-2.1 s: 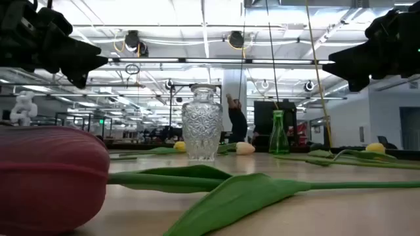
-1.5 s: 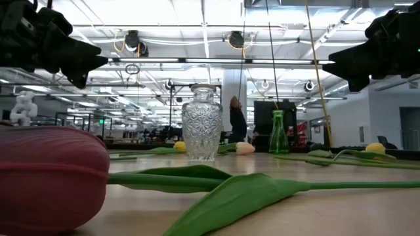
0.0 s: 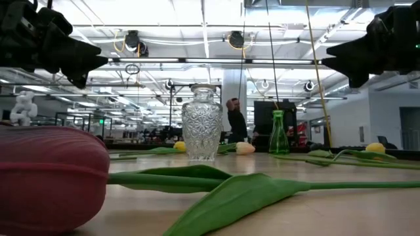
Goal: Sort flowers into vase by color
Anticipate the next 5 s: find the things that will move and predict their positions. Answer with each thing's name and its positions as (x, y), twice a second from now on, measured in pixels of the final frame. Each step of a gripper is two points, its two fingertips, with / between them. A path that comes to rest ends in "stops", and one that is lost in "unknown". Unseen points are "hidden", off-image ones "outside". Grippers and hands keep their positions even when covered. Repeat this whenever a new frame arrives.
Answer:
yellow tulip: (362, 154) (362, 154) (362, 154) (362, 154) (362, 154) (362, 154) (362, 154) (362, 154) (362, 155) (361, 155) (354, 146)
long green flower stem: (351, 164) (351, 164) (351, 164) (351, 164) (351, 164) (351, 164) (351, 164) (351, 164) (351, 164) (351, 164) (361, 156)
robot's right gripper: (327, 51)/(322, 61) (323, 57)/(320, 65) (304, 57)/(304, 62) (274, 41)/(280, 46) (295, 66)/(306, 73) (320, 89)/(335, 95) (351, 119)/(374, 122) (359, 137)/(383, 138) (353, 154)/(376, 154) (362, 165)/(380, 166) (365, 160)/(367, 160)

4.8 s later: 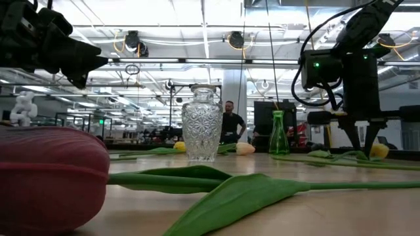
yellow tulip: (362, 155) (343, 132) (320, 83) (296, 47) (283, 45) (277, 51) (273, 50) (275, 52) (275, 73) (275, 81) (272, 89)
long green flower stem: (351, 164) (375, 144) (368, 157) (362, 165) stops
robot's right gripper: (369, 166)/(371, 166) (337, 128)/(337, 128) (316, 64)/(317, 64) (286, 35)/(286, 35) (277, 41)/(277, 41) (275, 49)/(275, 49) (271, 47)/(271, 47) (273, 50)/(273, 50) (272, 71)/(272, 71) (271, 80)/(272, 80) (269, 79)/(274, 80)

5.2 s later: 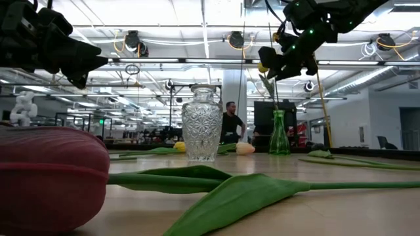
robot's left gripper: (107, 61)/(100, 51) (107, 61)/(100, 51) (107, 60)/(100, 51) (109, 61)/(103, 52) (109, 58)/(103, 47) (111, 29)/(107, 16) (127, 73)/(134, 66) (102, 113)/(113, 111) (73, 133)/(86, 134) (76, 151)/(89, 153) (82, 156)/(88, 157)
robot's right gripper: (268, 77)/(276, 79) (282, 63)/(292, 66) (295, 69)/(305, 76) (299, 74)/(310, 82) (295, 85)/(309, 92) (296, 84)/(310, 92) (297, 84)/(309, 92) (299, 85)/(310, 92) (301, 86)/(310, 92) (307, 89)/(315, 95) (307, 90)/(315, 95)

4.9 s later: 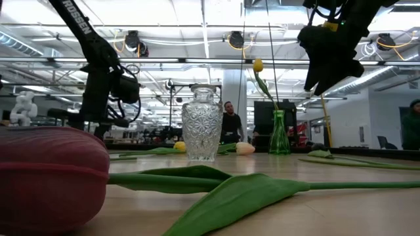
dark red tulip: hidden hidden (134, 90) (173, 10) (203, 3) (205, 13) (205, 20) (214, 30) (207, 40) (203, 50) (207, 52)
robot's left gripper: (78, 156)/(88, 158) (91, 153)/(91, 153) (141, 90)/(142, 90) outside outside outside (210, 2)/(210, 2) (219, 10)/(219, 10) (212, 23)/(212, 20) (211, 32)/(211, 29) (212, 36)/(211, 25)

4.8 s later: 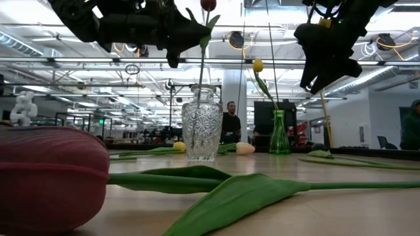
dark red tulip: (203, 50) (212, 56) (218, 58) (221, 56) stops
yellow tulip: (157, 151) (157, 151) (157, 151) (157, 151) (157, 151) (157, 151) (157, 151) (157, 128) (156, 71) (155, 13) (160, 1)
robot's left gripper: (211, 34)/(211, 28) (211, 35)/(209, 20) (191, 47)/(191, 35) (168, 74)/(173, 66) (162, 107)/(169, 100) (163, 128)/(171, 124) (154, 154)/(162, 152) (153, 158)/(154, 158) (163, 97)/(163, 96) outside outside
robot's right gripper: (302, 87)/(311, 93) (302, 87)/(311, 93) (302, 87)/(311, 93) (302, 87)/(311, 93) (298, 85)/(307, 91) (298, 85)/(307, 91) (298, 85)/(307, 91) (298, 85)/(307, 91) (298, 85)/(307, 91) (294, 82)/(304, 89) (284, 8)/(285, 24)

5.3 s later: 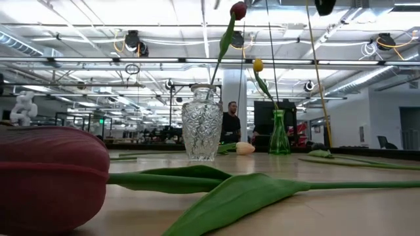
yellow tulip: hidden hidden (251, 2) (251, 4) (251, 5) (249, 8) (264, 5) (286, 11) (301, 20) (285, 38) (280, 46)
robot's left gripper: outside outside outside outside outside outside outside outside outside (150, 16)/(151, 12) (147, 22)/(149, 17)
robot's right gripper: outside outside outside outside outside outside outside outside outside (283, 21)/(283, 21) (278, 33)/(278, 33)

